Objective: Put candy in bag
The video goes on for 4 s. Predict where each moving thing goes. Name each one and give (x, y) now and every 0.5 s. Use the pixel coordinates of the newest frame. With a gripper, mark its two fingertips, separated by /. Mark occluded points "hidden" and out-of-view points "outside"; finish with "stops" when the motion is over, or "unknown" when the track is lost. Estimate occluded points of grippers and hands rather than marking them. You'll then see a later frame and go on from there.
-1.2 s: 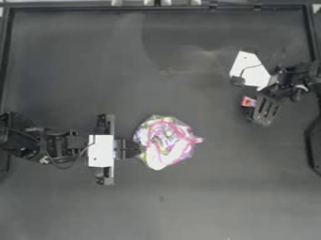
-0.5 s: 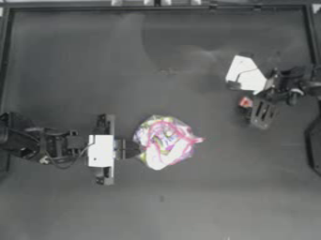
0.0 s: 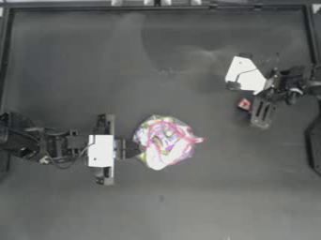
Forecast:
red candy packet: (248, 106) (247, 101) (230, 106) (194, 125) (174, 137) (167, 142) (165, 144) stops
right gripper: (250, 105)/(249, 109) (249, 101)/(247, 105) (233, 105)/(231, 109) (196, 124)/(196, 128) (175, 135)/(175, 139) (168, 140)/(168, 144) (167, 142)/(166, 147) (166, 136)/(165, 154) (165, 130)/(164, 156)

